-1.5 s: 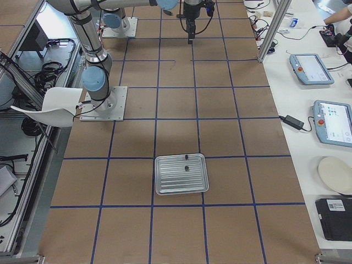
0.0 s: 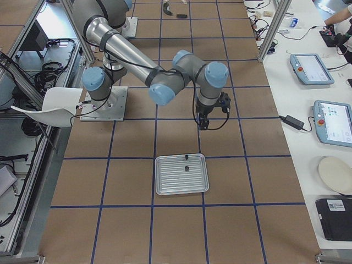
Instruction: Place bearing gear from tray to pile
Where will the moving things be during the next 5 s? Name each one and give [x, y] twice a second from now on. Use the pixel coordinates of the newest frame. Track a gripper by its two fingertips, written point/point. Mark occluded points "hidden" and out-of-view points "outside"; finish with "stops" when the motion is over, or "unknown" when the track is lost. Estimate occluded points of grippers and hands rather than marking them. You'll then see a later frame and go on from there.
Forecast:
small black bearing gear: [186, 168] [186, 168] [186, 168] [187, 169] [188, 171] [190, 170] [206, 153] [203, 122] [195, 86] [186, 51] [185, 53]
robot's right gripper: [198, 113]/[200, 129] [195, 147]/[198, 164] [187, 158]/[191, 174] [185, 160]/[188, 174] [185, 163]/[188, 173] [186, 167]/[187, 171] [195, 154]/[196, 158] [213, 107]/[214, 110] [204, 64]/[205, 67] [187, 50]/[187, 52] [184, 52]/[184, 56]

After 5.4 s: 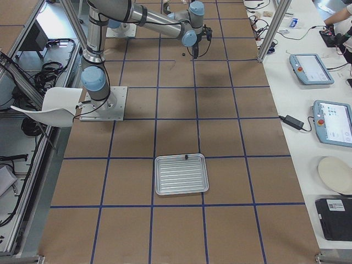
small black bearing gear: [183, 54] hidden hidden hidden hidden [183, 54] [185, 52] [186, 50] [188, 46] [193, 22] [195, 9]
robot's left gripper: outside/[193, 3] [194, 11]/[195, 18] [192, 33]/[191, 41] [188, 44]/[187, 52] [186, 49]/[185, 55] [184, 50]/[183, 56] [184, 52]/[183, 56] [184, 53]/[184, 55] [189, 45]/[189, 47] [198, 19]/[198, 21] [192, 4]/[192, 5]
robot's right gripper: [193, 49]/[194, 58] [207, 67]/[211, 77] [204, 91]/[212, 102] [188, 121]/[200, 133] [181, 146]/[197, 153] [179, 154]/[196, 158] [180, 156]/[195, 158] [181, 156]/[192, 158] [181, 156]/[190, 157] [184, 156]/[187, 157] [186, 155]/[189, 156]

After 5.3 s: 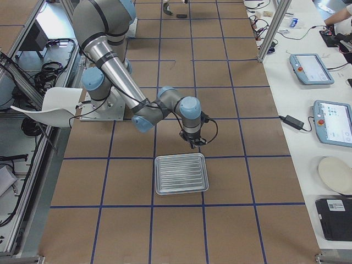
small black bearing gear: [193, 147] [199, 118] [202, 88] [195, 74] [187, 60] [183, 51] stops
robot's left gripper: [186, 2]/[186, 3] [182, 8]/[183, 9] [181, 10]/[181, 11] [180, 9]/[180, 11] [182, 7]/[182, 11] [189, 2]/[190, 8] [194, 10]/[194, 16] [192, 25]/[192, 32] [187, 39]/[186, 46] [185, 45]/[184, 51] [184, 48]/[183, 53]
robot's right gripper: [192, 146]/[195, 147] [202, 116]/[204, 117] [203, 86]/[204, 87] [192, 63]/[192, 65] [184, 52]/[184, 53] [186, 46]/[186, 51] [197, 47]/[199, 58] [192, 39]/[195, 50] [189, 38]/[191, 49] [189, 38]/[190, 49] [189, 37]/[188, 48]

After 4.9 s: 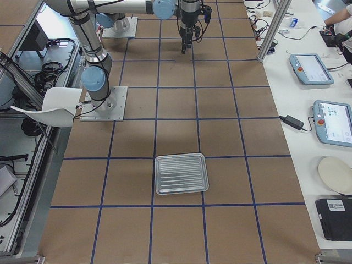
robot's left gripper: [184, 48]/[183, 53] [184, 48]/[183, 53] [183, 49]/[183, 52] [186, 45]/[186, 47] [193, 23]/[193, 25] [191, 5]/[192, 7] [185, 1]/[185, 2] [181, 4]/[182, 5] [180, 6]/[180, 7] [179, 6]/[180, 7] [180, 3]/[181, 6]

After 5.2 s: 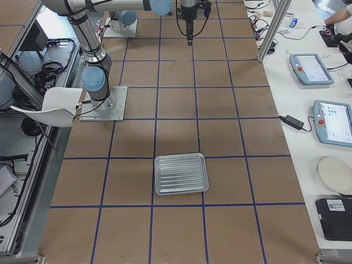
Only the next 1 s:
robot's left gripper: outside/[184, 3] outside outside

